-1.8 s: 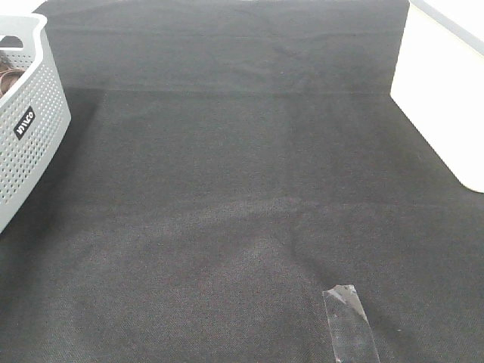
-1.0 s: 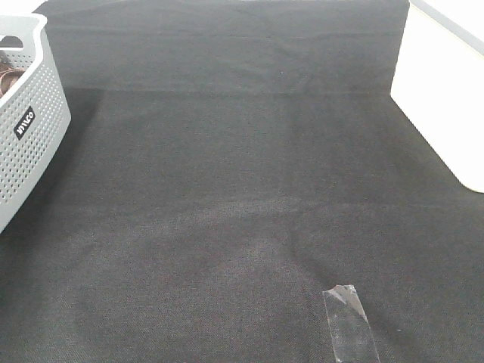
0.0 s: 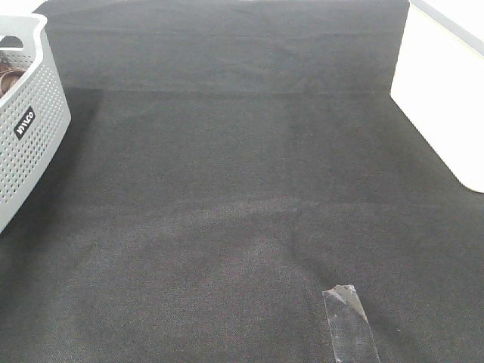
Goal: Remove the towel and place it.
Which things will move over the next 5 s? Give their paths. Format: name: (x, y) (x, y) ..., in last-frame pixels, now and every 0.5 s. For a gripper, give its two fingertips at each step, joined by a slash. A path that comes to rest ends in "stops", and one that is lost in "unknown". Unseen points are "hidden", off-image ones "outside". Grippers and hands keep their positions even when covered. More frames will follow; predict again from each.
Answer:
brown towel: (8, 80) (8, 80) (7, 72) (6, 78) (38, 73) (72, 76) (88, 84) (91, 87) (93, 90) (112, 84) (140, 74)
right gripper: outside outside outside outside (433, 72)/(399, 113) (362, 73)/(334, 112) (267, 79)/(248, 111) (206, 90)/(195, 115) (145, 101)/(143, 118) (147, 94)/(151, 108) (190, 73)/(200, 88)

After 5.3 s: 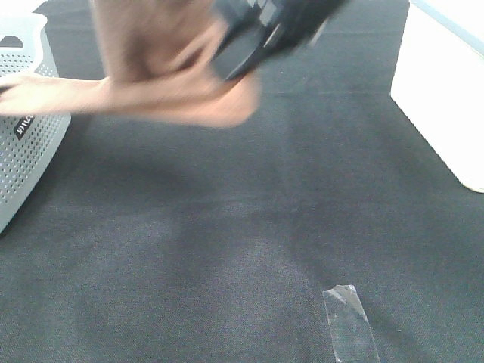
brown towel: (155, 68) (189, 74) (220, 79) (224, 72) (202, 62) (210, 58) (229, 59) (246, 63) (258, 62) (248, 60) (243, 58)

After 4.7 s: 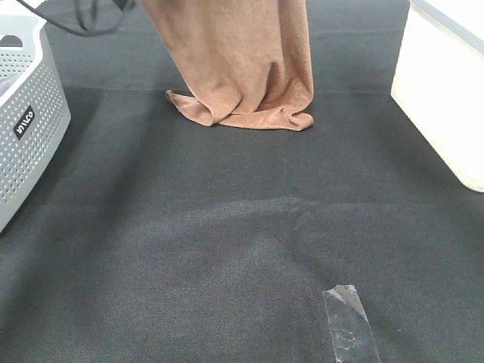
brown towel: (242, 59) (244, 58) (245, 56) (236, 60) (222, 73) (222, 115) (227, 181) (235, 247) (246, 261) stops
right gripper: outside outside outside outside outside (403, 58)/(410, 64) (423, 138)/(431, 145) (438, 303)/(447, 312) (445, 359)/(451, 361) outside outside

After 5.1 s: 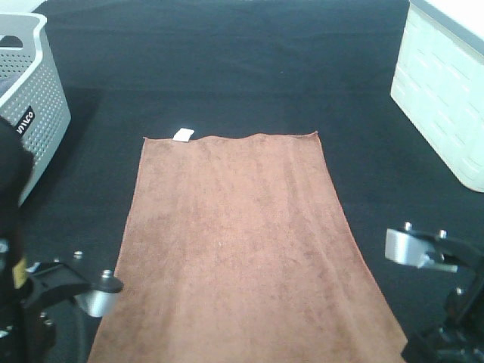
left gripper: outside outside outside outside (77, 177)/(139, 186) (86, 148)/(142, 149) (104, 148)/(152, 147) (116, 153)/(160, 152) (137, 156)/(179, 153) (158, 157)/(187, 155) (165, 159)/(176, 159)
right gripper: outside outside outside outside (381, 174)/(455, 185) (349, 141)/(413, 152) (315, 138)/(368, 147) (301, 140)/(349, 148) (284, 142)/(330, 147) (281, 146)/(315, 147) (294, 149)/(308, 148)

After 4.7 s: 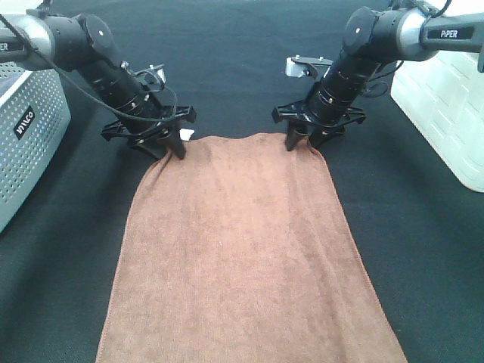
brown towel: (244, 261) (244, 261) (245, 251) (246, 237) (247, 228) (247, 224) (247, 231) (247, 238) (247, 241) stops
left gripper: (163, 157)/(181, 157) (166, 161)/(171, 160) (167, 131)/(171, 131) (169, 95)/(172, 94) (168, 74)/(172, 74) (168, 62)/(172, 61) (169, 79)/(172, 78) (170, 97)/(174, 95) (171, 106)/(175, 104) (171, 107)/(176, 105) (166, 105)/(178, 103)
right gripper: (289, 149)/(312, 147) (299, 150)/(304, 149) (295, 113)/(299, 113) (296, 78)/(299, 77) (295, 59)/(299, 59) (295, 59)/(299, 59) (293, 74)/(297, 75) (290, 86)/(294, 87) (289, 90)/(293, 91) (285, 93)/(291, 94) (290, 96)/(299, 100)

